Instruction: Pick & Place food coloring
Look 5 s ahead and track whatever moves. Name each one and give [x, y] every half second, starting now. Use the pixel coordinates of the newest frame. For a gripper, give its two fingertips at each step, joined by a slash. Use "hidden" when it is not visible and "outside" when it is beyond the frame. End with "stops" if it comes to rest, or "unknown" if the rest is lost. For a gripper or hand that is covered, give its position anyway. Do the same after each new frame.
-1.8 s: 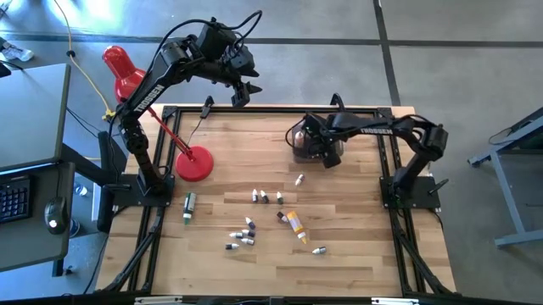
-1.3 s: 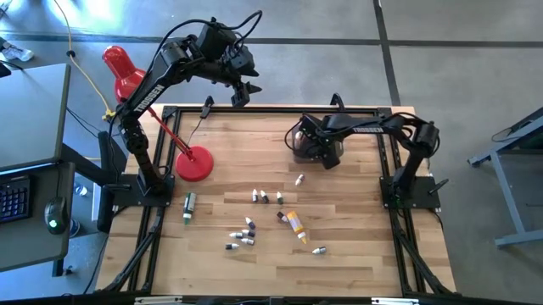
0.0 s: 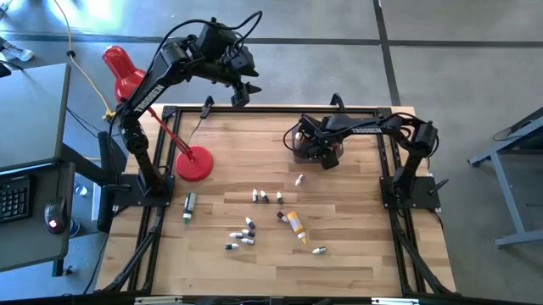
red food coloring bottle: hidden hidden hidden hidden hidden [308, 147] [312, 140] [316, 137] stops
robot's right gripper: [318, 155]/[315, 149] [317, 156]/[314, 150] [317, 154]/[314, 148] [319, 153]/[317, 148] [319, 148]/[317, 142] [303, 146]/[303, 140] [310, 138]/[313, 133] [313, 133]/[318, 129] [312, 137]/[317, 133] stops

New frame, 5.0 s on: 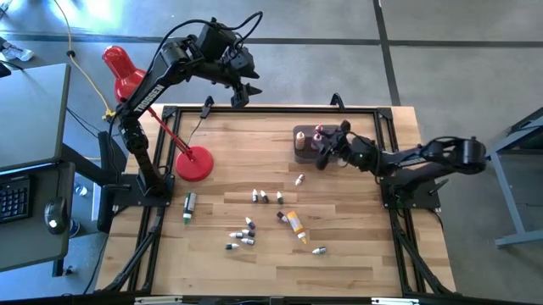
robot's left gripper: [259, 78]/[261, 92] [263, 93]/[264, 106] [283, 131]/[282, 142] [292, 141]/[292, 153] [294, 146]/[294, 158] [290, 137]/[293, 149] [288, 137]/[290, 149] [281, 131]/[284, 143] stops
robot's right gripper: [309, 140]/[314, 132] [314, 150]/[315, 147] [315, 144]/[315, 144] [315, 148]/[315, 148] [321, 146]/[321, 146] [316, 146]/[316, 146] [307, 139]/[307, 139] [301, 147]/[301, 147] [300, 143]/[300, 143] [301, 136]/[301, 136] [295, 143]/[295, 143]

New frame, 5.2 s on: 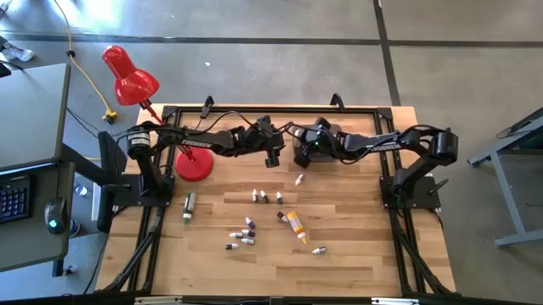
green food coloring bottle: [188, 208] [188, 208] [188, 208] [188, 208] [188, 208] [189, 208] [191, 208] [192, 208] hidden [236, 168] [248, 158]
robot's left gripper: [283, 134]/[286, 145] [282, 134]/[285, 146] [277, 130]/[280, 142] [229, 126]/[236, 137] [194, 167]/[203, 173] [182, 209]/[193, 213] [184, 214]/[195, 217] [186, 209]/[197, 213] [194, 211]/[198, 213] [217, 186]/[221, 190] [248, 162]/[250, 165]
robot's right gripper: [297, 139]/[297, 139] [297, 133]/[297, 133] [296, 132]/[296, 132] [292, 141]/[292, 141] [293, 141]/[293, 141] [293, 134]/[293, 134] [295, 123]/[295, 123] [295, 124]/[295, 124] [294, 126]/[294, 126] [284, 146]/[285, 143] [276, 162]/[275, 155]

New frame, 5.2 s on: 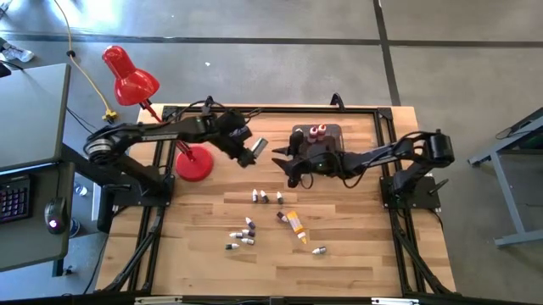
green food coloring bottle: [255, 151] [268, 157] [266, 153] [266, 150] [270, 153] [271, 149] [271, 148] stops
robot's left gripper: [253, 161]/[256, 163] [266, 168]/[269, 168] [262, 164]/[264, 164] [261, 160]/[264, 161] [264, 158]/[264, 164] [261, 141]/[261, 147] [264, 142]/[263, 148] [264, 142]/[263, 148] [264, 142]/[264, 147] [268, 139]/[268, 144] [268, 139]/[268, 145]
robot's right gripper: [272, 158]/[273, 151] [275, 157]/[275, 151] [296, 134]/[298, 129] [299, 133]/[301, 128] [281, 144]/[285, 137] [278, 161]/[279, 154] [282, 152]/[285, 144] [279, 160]/[280, 152] [277, 153]/[280, 141] stops

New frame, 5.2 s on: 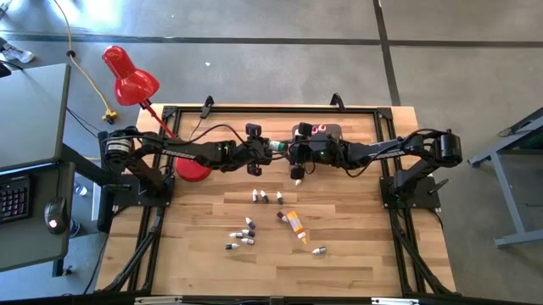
green food coloring bottle: [274, 146] [279, 140] [284, 133] [285, 130] [283, 129] [289, 124] [290, 125] [291, 126] [288, 123] [277, 119] [273, 120]
robot's left gripper: [268, 139]/[268, 145] [263, 131]/[263, 140] [240, 109]/[244, 119] [249, 131]/[253, 144] [257, 158]/[259, 169] [264, 137]/[266, 149] [271, 117]/[272, 129] [266, 111]/[265, 125] [265, 108]/[264, 123] stops
robot's right gripper: [279, 152]/[280, 144] [282, 151]/[284, 143] [283, 141]/[286, 133] [287, 134]/[292, 126] [290, 136]/[295, 127] [296, 129]/[302, 121] [294, 139]/[299, 130] [299, 134]/[305, 125] [296, 131]/[302, 122] [284, 128]/[290, 119] [274, 129]/[281, 120]

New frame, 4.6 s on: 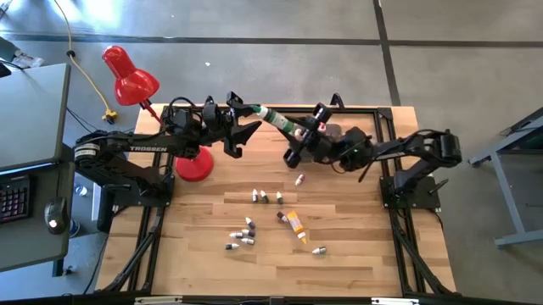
green food coloring bottle: [275, 119] [272, 120] [270, 121] [267, 122] [266, 123] [266, 124] [266, 125] [280, 131] [298, 136] [307, 138] [308, 140]
robot's left gripper: [261, 106]/[262, 121] [261, 107]/[260, 123] [260, 107]/[260, 123] [258, 105]/[258, 121] [258, 109]/[258, 120] [257, 110]/[257, 119] [259, 111]/[259, 119] [274, 116]/[275, 122] [303, 126]/[305, 132] [316, 130]/[318, 135] [314, 131]/[316, 137]
robot's right gripper: [280, 128]/[286, 118] [275, 130]/[281, 121] [275, 129]/[282, 120] [274, 130]/[280, 121] [272, 130]/[279, 121] [272, 131]/[279, 122] [271, 135]/[280, 121] [298, 110]/[312, 102] [351, 106]/[366, 99] [357, 123]/[370, 116] [358, 121]/[371, 115]

